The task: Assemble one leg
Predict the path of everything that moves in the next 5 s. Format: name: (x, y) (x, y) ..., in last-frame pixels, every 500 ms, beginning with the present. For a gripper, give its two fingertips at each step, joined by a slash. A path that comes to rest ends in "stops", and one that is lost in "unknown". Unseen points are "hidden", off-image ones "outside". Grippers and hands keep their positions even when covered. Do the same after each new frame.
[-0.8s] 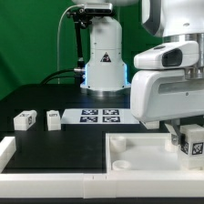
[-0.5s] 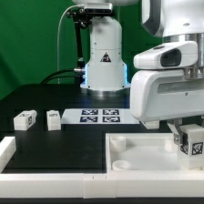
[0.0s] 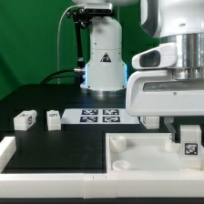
robot gripper: (177, 143)/(202, 143) (178, 140)/(201, 145) (176, 139)/(202, 147) (170, 141)/(202, 147) (166, 143)/(202, 143) (171, 145)/(202, 138) (178, 145)/(200, 139) (178, 144)/(202, 142) (180, 142)/(202, 145) (183, 140)/(199, 147) (173, 139)/(202, 146)

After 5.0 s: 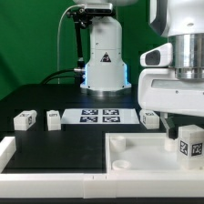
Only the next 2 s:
robot gripper: (173, 139)/(202, 146) (169, 141)/(202, 141) (174, 143)/(202, 137) (179, 143)/(202, 137) (181, 142)/(202, 139)

